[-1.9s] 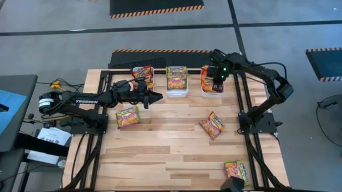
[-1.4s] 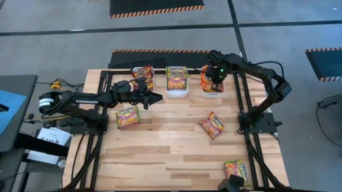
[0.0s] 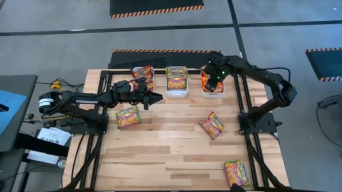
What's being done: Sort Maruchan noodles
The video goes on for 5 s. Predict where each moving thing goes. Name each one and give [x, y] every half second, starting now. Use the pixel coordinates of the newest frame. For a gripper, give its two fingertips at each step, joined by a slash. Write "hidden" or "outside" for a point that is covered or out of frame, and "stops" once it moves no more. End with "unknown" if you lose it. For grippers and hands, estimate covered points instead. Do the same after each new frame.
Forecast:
robot's left gripper: [162, 96]/[163, 98] [162, 96]/[163, 98] [162, 96]/[163, 98] [161, 94]/[162, 96] [154, 89]/[155, 91] [151, 96]/[151, 98] [151, 100]/[151, 102] stops
robot's right gripper: [208, 85]/[211, 80] [208, 90]/[210, 87] [209, 85]/[211, 82] [213, 87]/[215, 85] [214, 96]/[216, 94] [216, 117]/[219, 114] [229, 136]/[236, 132] [237, 145]/[245, 141] [239, 158]/[246, 154] [240, 160]/[247, 156] [238, 167]/[241, 159]

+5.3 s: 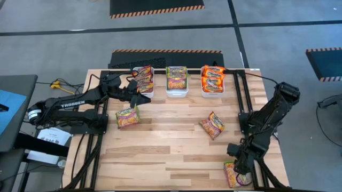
green Maruchan noodle packet: [237, 174] [237, 174] [237, 170] [231, 173] [229, 173] [228, 173] [224, 170] [218, 165] [214, 162] stops
robot's right gripper: [237, 165]/[239, 157] [237, 166]/[238, 159] [235, 161]/[235, 160] [228, 162]/[228, 162] [218, 157]/[218, 157] [232, 168]/[232, 168] [232, 176]/[232, 176] [224, 170]/[225, 170] [215, 163]/[215, 163] [214, 164]/[215, 164] [208, 163]/[208, 163]

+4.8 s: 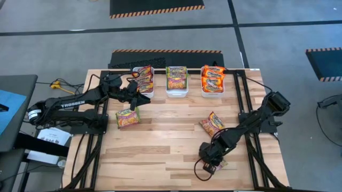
green Maruchan noodle packet: [213, 160] [213, 160] [213, 160] [213, 160] [213, 160] [213, 160] [213, 160] [211, 161] [207, 164] [202, 166] [191, 154]
robot's right gripper: [213, 166]/[213, 165] [207, 152]/[207, 152] [223, 135]/[223, 135] [226, 137]/[227, 135] [222, 143]/[225, 139] [220, 149]/[224, 146] [218, 154]/[222, 152] [215, 157]/[219, 154] [212, 161]/[214, 160] [208, 164]/[208, 164] [199, 153]/[199, 153]

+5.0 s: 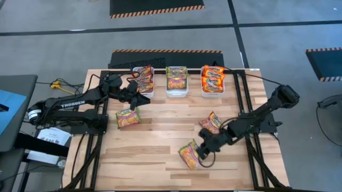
green Maruchan noodle packet: [191, 154] [181, 122] [178, 89] [180, 70] [181, 61] [177, 64] [176, 76] [177, 80] [179, 82] stops
robot's left gripper: [150, 100]/[150, 102] [151, 98]/[151, 99] [152, 93]/[152, 95] stops
robot's right gripper: [199, 153]/[199, 153] [184, 127]/[185, 127] [184, 87]/[184, 87] [189, 60]/[190, 60] [189, 53]/[190, 53] [183, 61]/[184, 61] [181, 75]/[181, 75] [180, 78]/[180, 77] [181, 80]/[181, 79] [180, 81]/[180, 79] [177, 81]/[179, 76]

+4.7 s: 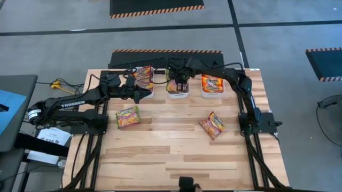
robot's left gripper: [150, 91]/[151, 92] [150, 91]/[151, 92] [150, 91]/[151, 92] [150, 91]/[152, 93] [150, 91]/[152, 93] [150, 93]/[151, 94] [150, 93]/[151, 95] [148, 95]/[148, 97] [141, 96]/[141, 98] stops
robot's right gripper: [180, 81]/[181, 77] [167, 83]/[169, 78] [165, 85]/[166, 80] [167, 91]/[169, 87] [170, 91]/[172, 86] [164, 91]/[166, 87] [172, 89]/[174, 84] [184, 95]/[186, 90] [185, 94]/[188, 89] [205, 98]/[209, 94] [221, 108]/[226, 106]

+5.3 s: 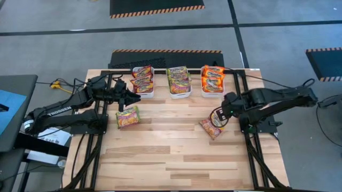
red Maruchan noodle packet: [212, 125] [212, 126] [211, 126] [211, 126] [209, 127] [202, 128] [193, 122] [186, 112] [182, 104] stops
robot's left gripper: [141, 97]/[141, 99] [141, 97]/[141, 99] [141, 97]/[141, 99] [141, 96]/[141, 98] [141, 96]/[141, 98] [141, 96]/[141, 99] [140, 92]/[141, 95] [144, 92]/[144, 95] [152, 90]/[151, 94] [161, 90]/[161, 94] [173, 94]/[172, 97]
robot's right gripper: [223, 114]/[228, 112] [218, 120]/[222, 119] [219, 123]/[223, 121] [215, 123]/[219, 122] [211, 127]/[213, 126] [205, 126]/[206, 126] [195, 121]/[195, 121] [188, 110]/[188, 110] [185, 101]/[185, 101] stops

